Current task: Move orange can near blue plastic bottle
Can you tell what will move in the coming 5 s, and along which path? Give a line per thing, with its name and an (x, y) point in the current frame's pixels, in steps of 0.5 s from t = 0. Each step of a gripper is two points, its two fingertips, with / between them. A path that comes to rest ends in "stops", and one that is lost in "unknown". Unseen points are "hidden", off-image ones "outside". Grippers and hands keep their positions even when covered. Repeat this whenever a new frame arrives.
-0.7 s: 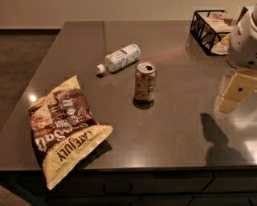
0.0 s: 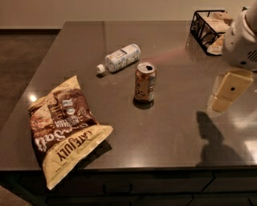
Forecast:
orange can: (145, 82) (145, 82) (145, 82) (145, 82) (145, 82) (145, 82) (145, 81) (143, 75) (140, 65) (137, 57) (136, 55)
robot gripper: (212, 114)/(208, 51) (192, 113)/(191, 56) (175, 110)/(177, 58) (161, 105)/(166, 57) (146, 100)/(154, 56) (142, 95)/(149, 60) (139, 85)/(143, 67) (138, 77)/(141, 64) (134, 66)/(138, 56) (131, 58)/(135, 48) (131, 56)/(135, 46)

